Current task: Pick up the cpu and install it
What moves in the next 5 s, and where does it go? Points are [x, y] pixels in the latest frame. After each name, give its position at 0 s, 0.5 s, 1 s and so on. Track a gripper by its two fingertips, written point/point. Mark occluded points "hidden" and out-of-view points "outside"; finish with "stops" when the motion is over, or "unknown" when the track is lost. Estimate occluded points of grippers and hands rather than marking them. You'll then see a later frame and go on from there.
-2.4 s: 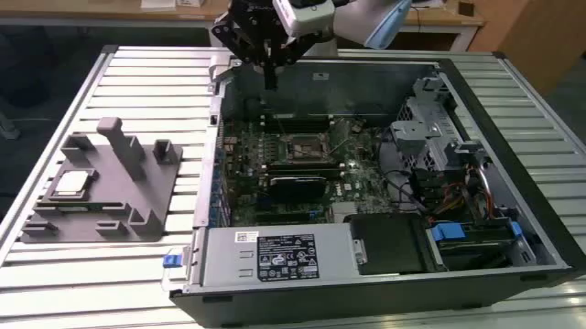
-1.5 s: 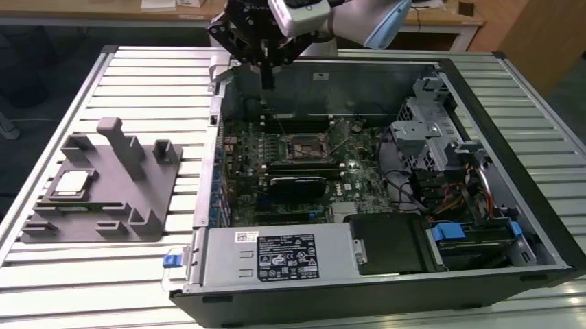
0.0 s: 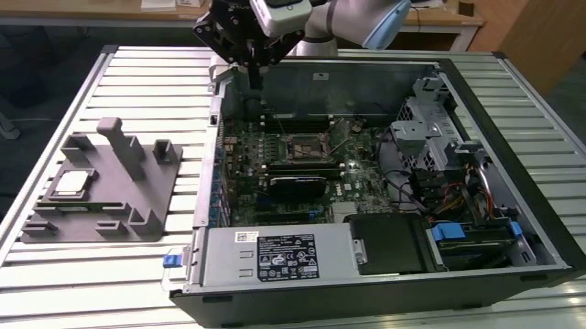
gripper: [256, 86]/[255, 86] [251, 86]/[251, 86] [246, 86]/[246, 86] [240, 86]/[239, 86] [231, 86]/[231, 86] [225, 86]/[224, 86] [218, 87]/[218, 87] [213, 87]/[212, 87] [209, 87]/[208, 87] [205, 87]/[205, 87] [201, 87]/[201, 87]

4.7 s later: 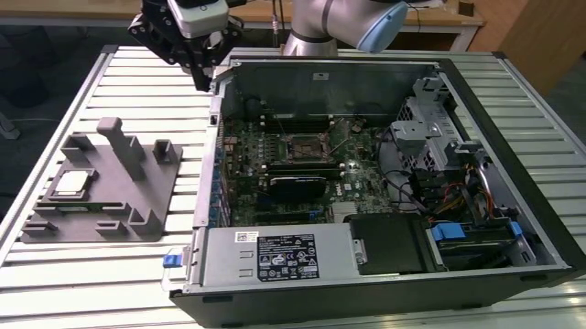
gripper: [204, 87]/[203, 87] [200, 87]/[199, 87] [196, 87]/[196, 87] [192, 87]/[191, 87] [188, 87]/[187, 87] [183, 87]/[183, 87] [178, 87]/[178, 87] [173, 87]/[172, 87] [167, 88]/[167, 88] [162, 88]/[161, 88] [157, 89]/[157, 89]

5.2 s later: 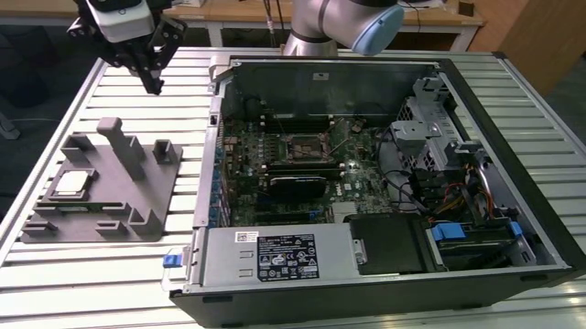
gripper: [155, 89]/[155, 89] [149, 92]/[149, 92] [141, 94]/[141, 94] [132, 97]/[132, 97] [121, 99]/[121, 99] [113, 101]/[113, 101] [106, 103]/[105, 103] [98, 105]/[98, 105] [91, 108]/[91, 107] [85, 110]/[84, 110] [79, 112]/[78, 112]

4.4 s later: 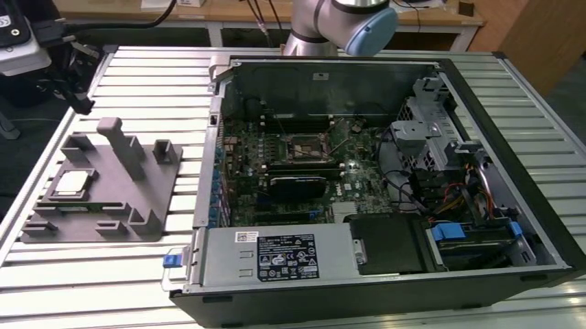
gripper: [86, 109]/[86, 109] [80, 111]/[80, 111] [74, 114]/[73, 114] [68, 116]/[68, 116] [64, 117]/[63, 117] [62, 119]/[61, 119] [60, 122]/[59, 122] stops

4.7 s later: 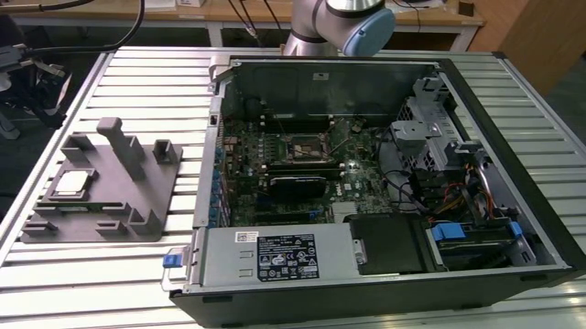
gripper: [58, 123]/[58, 123] [58, 124]/[58, 124] [58, 125]/[58, 125] [59, 126]/[58, 126] [59, 129]/[59, 129] [59, 132]/[59, 132] [58, 135]/[57, 135] [57, 137]/[57, 137] [57, 140]/[57, 140] [57, 144]/[56, 144] [57, 147]/[57, 147]

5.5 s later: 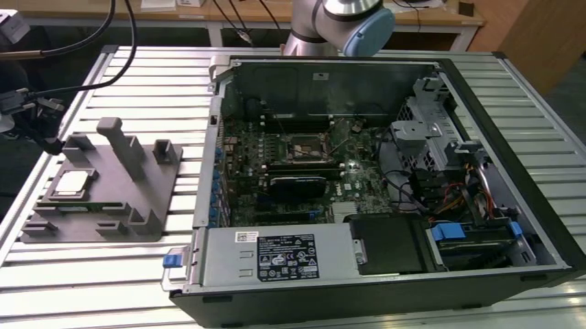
gripper: [58, 149]/[57, 149] [59, 152]/[59, 152] [60, 156]/[60, 156] [62, 160]/[61, 160] [62, 164]/[62, 164] [64, 167]/[63, 167] [64, 170]/[64, 170] [66, 173]/[65, 173] [67, 175]/[67, 175] stops

